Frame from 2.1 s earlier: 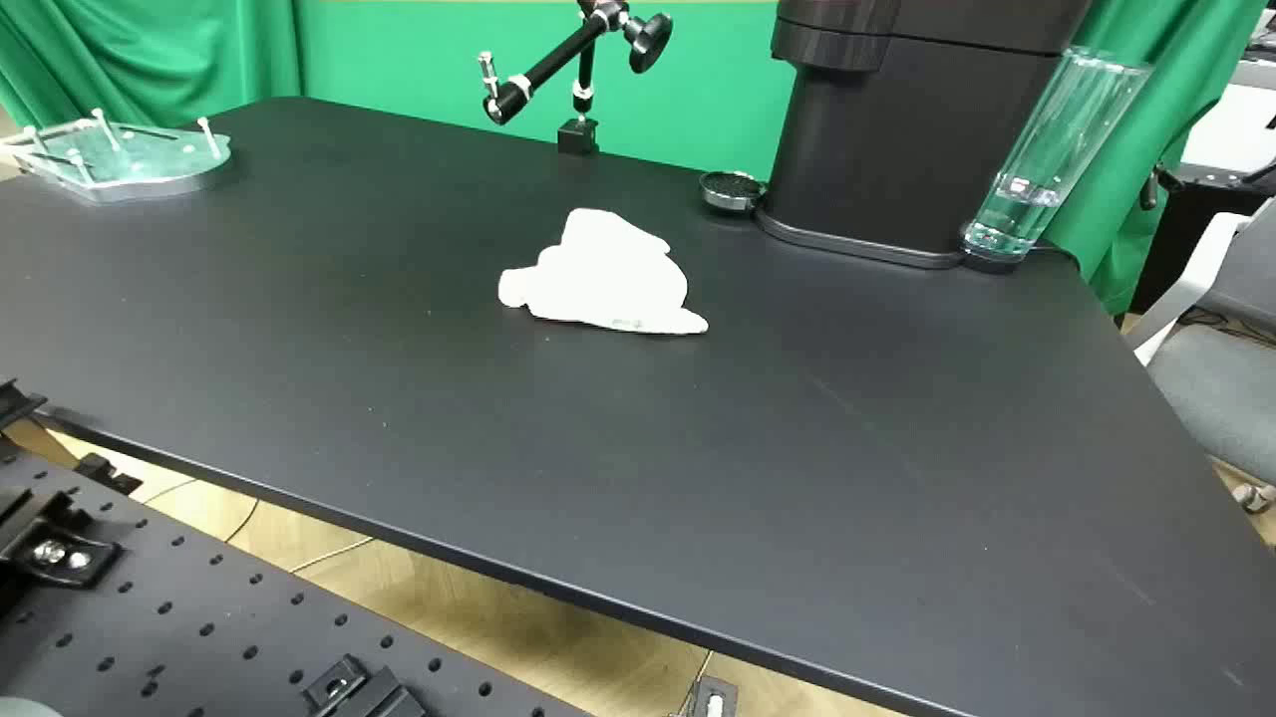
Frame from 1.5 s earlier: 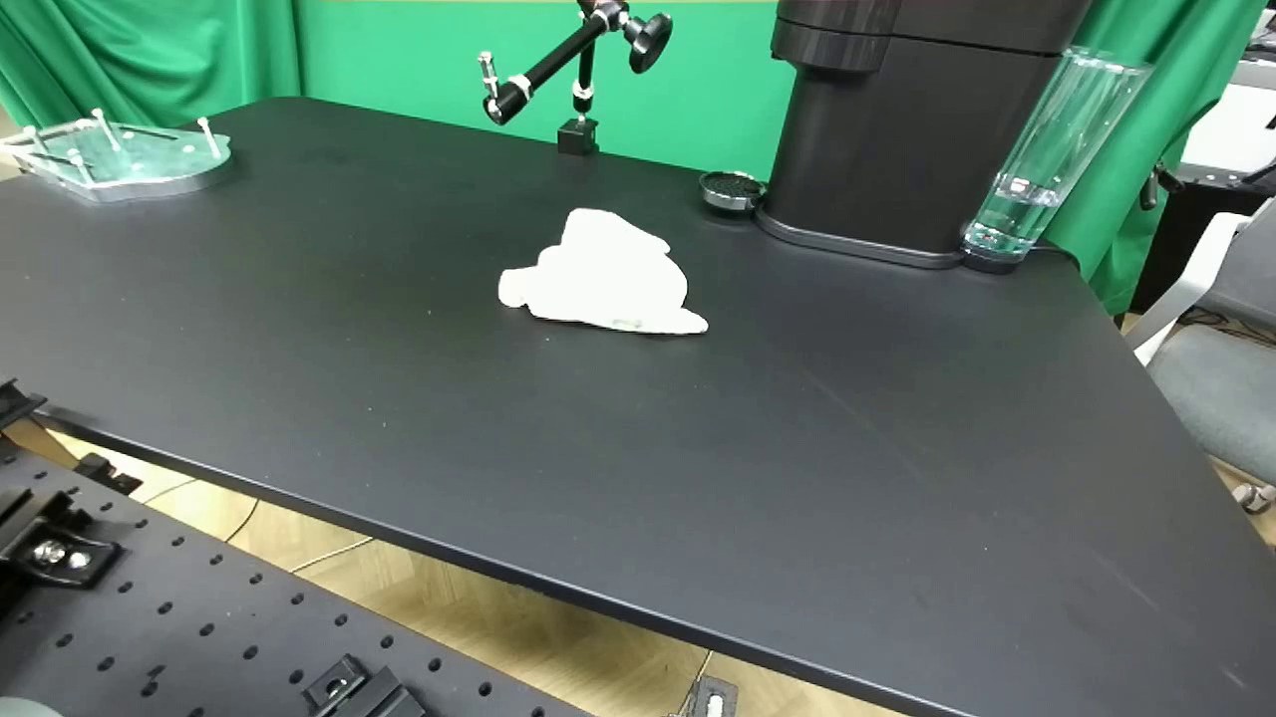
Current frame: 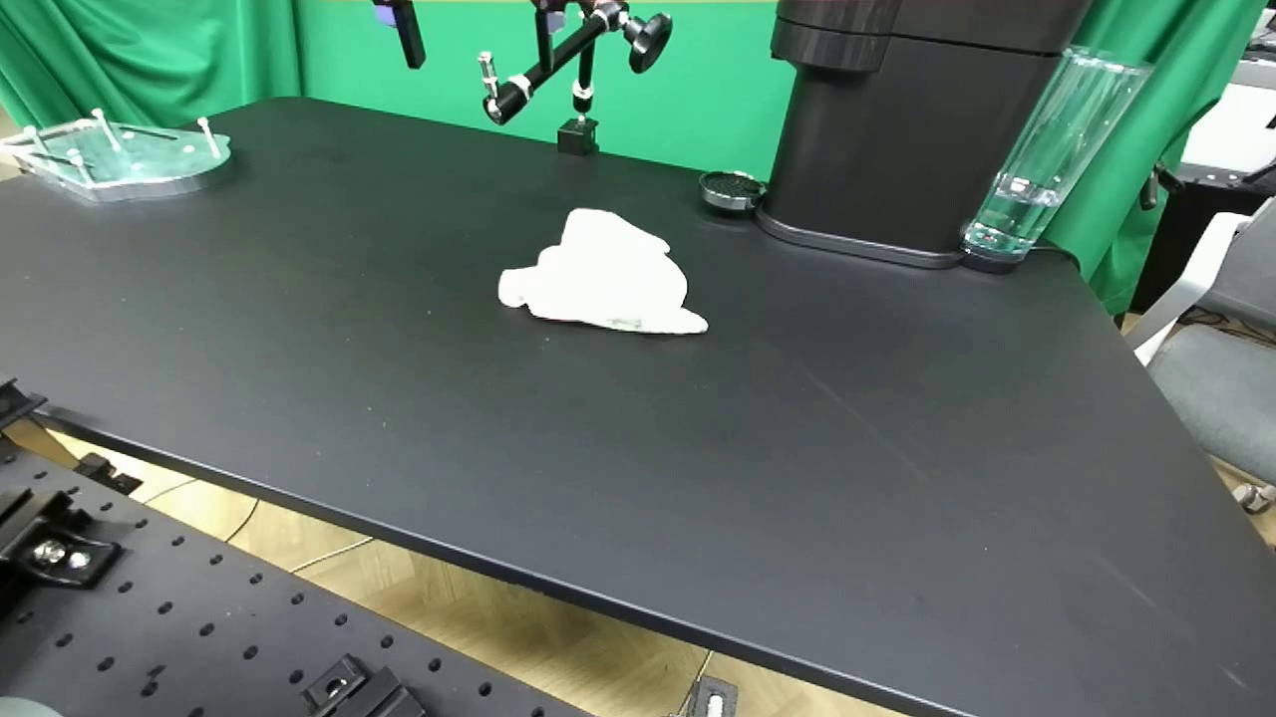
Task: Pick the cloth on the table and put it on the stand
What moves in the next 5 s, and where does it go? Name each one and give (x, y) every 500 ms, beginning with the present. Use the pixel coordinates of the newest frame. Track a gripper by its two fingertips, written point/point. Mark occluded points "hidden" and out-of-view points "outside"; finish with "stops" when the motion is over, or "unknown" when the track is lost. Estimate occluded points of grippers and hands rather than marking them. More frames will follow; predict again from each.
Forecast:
gripper: (544, 66)/(425, 64) (598, 155)/(488, 143) (668, 194)/(573, 191) (668, 211)/(581, 213) (642, 228)/(573, 228) (586, 242)/(563, 238) (572, 180)/(571, 180) (588, 202)/(554, 194) (636, 231)/(556, 227) (631, 247)/(546, 244) (619, 268)/(561, 265)

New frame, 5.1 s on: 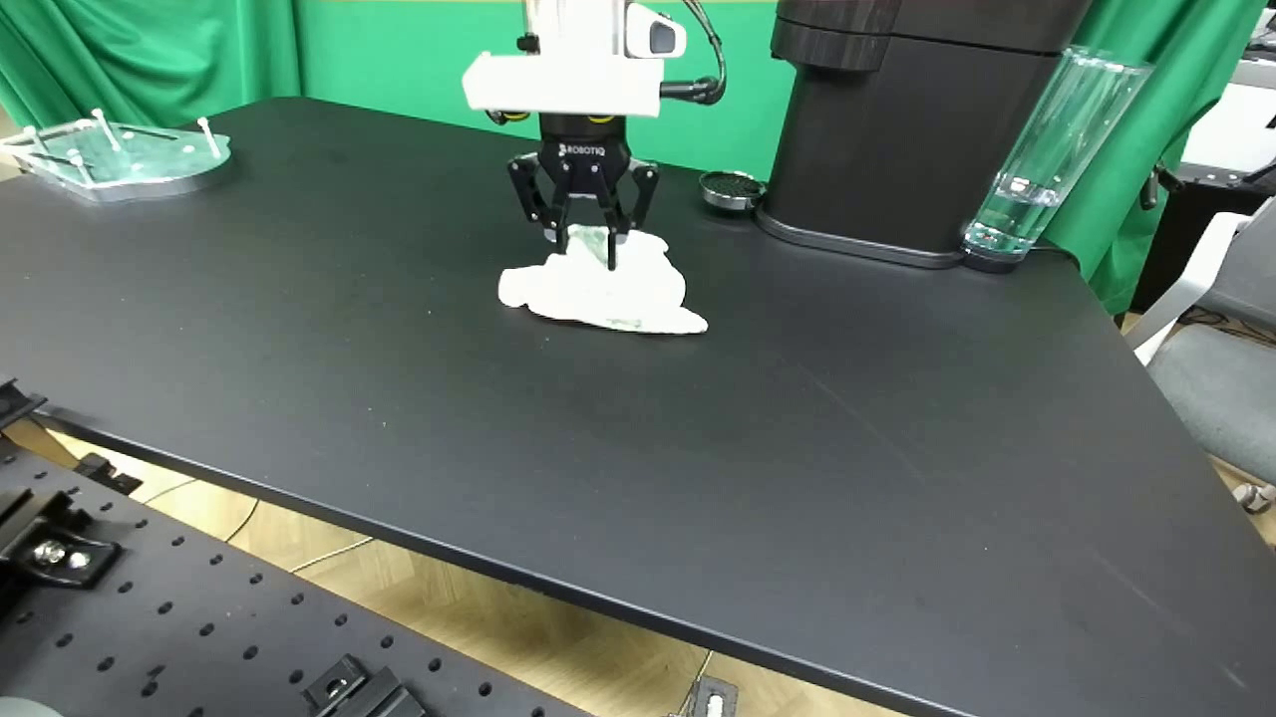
white patterned cloth: (604, 281) (601, 269) (584, 187) (553, 69) (503, 29) (377, 12) (430, 30) (390, 31) (431, 43) (473, 56) (499, 74)
gripper: (614, 267)/(568, 264) (597, 243)/(595, 243) (593, 100)/(592, 100) outside outside outside outside outside outside outside outside

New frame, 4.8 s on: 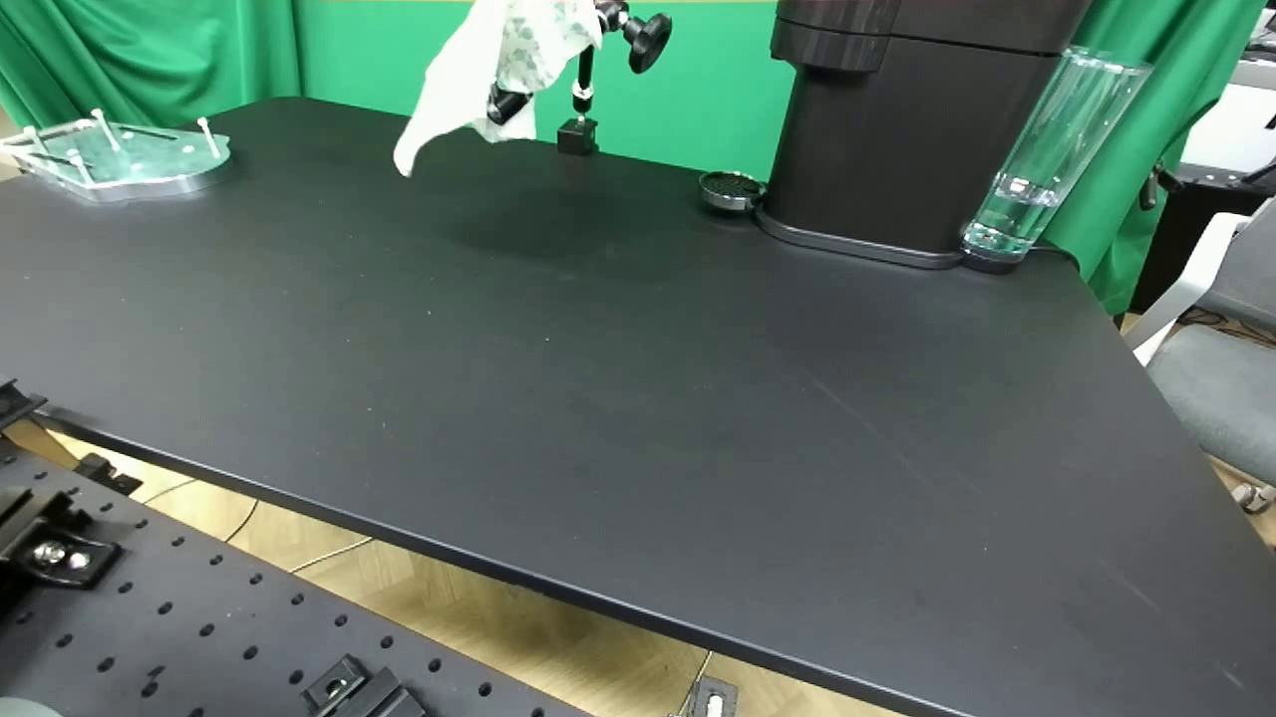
white patterned cloth: (498, 64) (499, 89) (500, 114) (495, 115) (490, 111) (487, 120) (470, 165) (445, 203) stops
gripper: outside (534, 13)/(533, 13) (536, 25)/(535, 25) (537, 14)/(536, 14) (559, 33)/(545, 26) (585, 23)/outside outside (568, 16)/outside (522, 39)/(442, 16) (526, 40)/(445, 17) (524, 71)/(439, 68)

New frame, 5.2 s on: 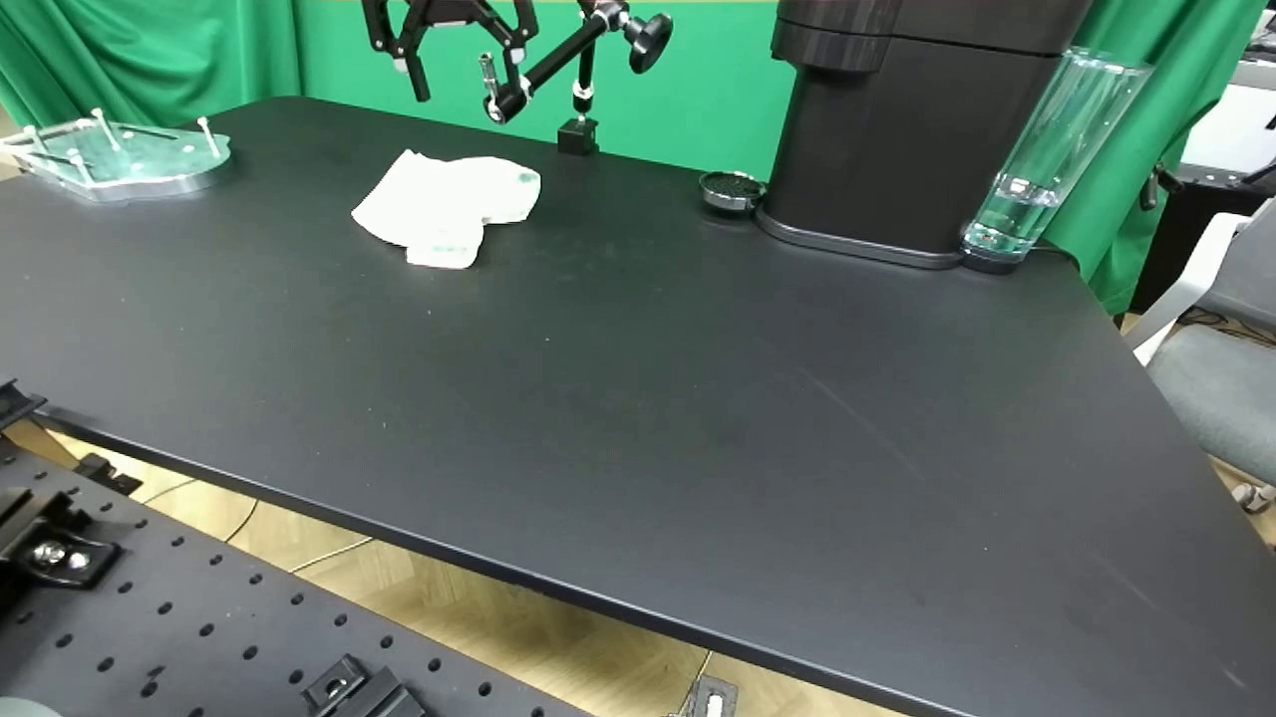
white patterned cloth: (445, 203) (445, 203) (445, 203) (445, 203) (445, 203) (445, 203) (445, 203) (446, 203) (451, 186) (468, 140) (491, 94)
gripper: (513, 95)/(429, 102) (516, 124)/(442, 143) (520, 116)/(450, 133) (523, 32)/(453, 53) (471, 64)/(398, 74) (457, 138)/(384, 147) (461, 169)/(405, 179) (448, 174)/(429, 177) (442, 128)/(441, 129) (448, 12)/(447, 12) outside

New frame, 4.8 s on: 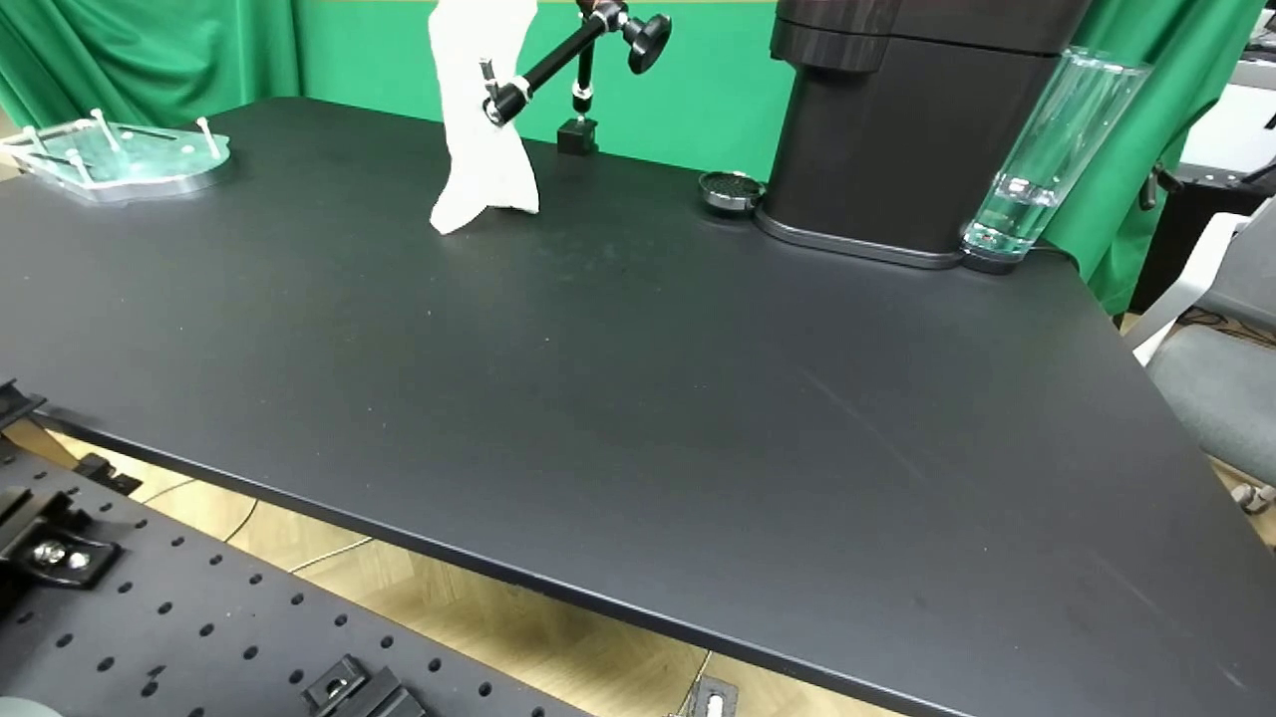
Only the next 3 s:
white patterned cloth: (481, 108) (505, 76) (506, 80) (515, 104) (522, 107) (512, 126) (508, 131)
gripper: outside outside outside outside outside (637, 21)/(612, 10) (588, 40)/(530, 17)

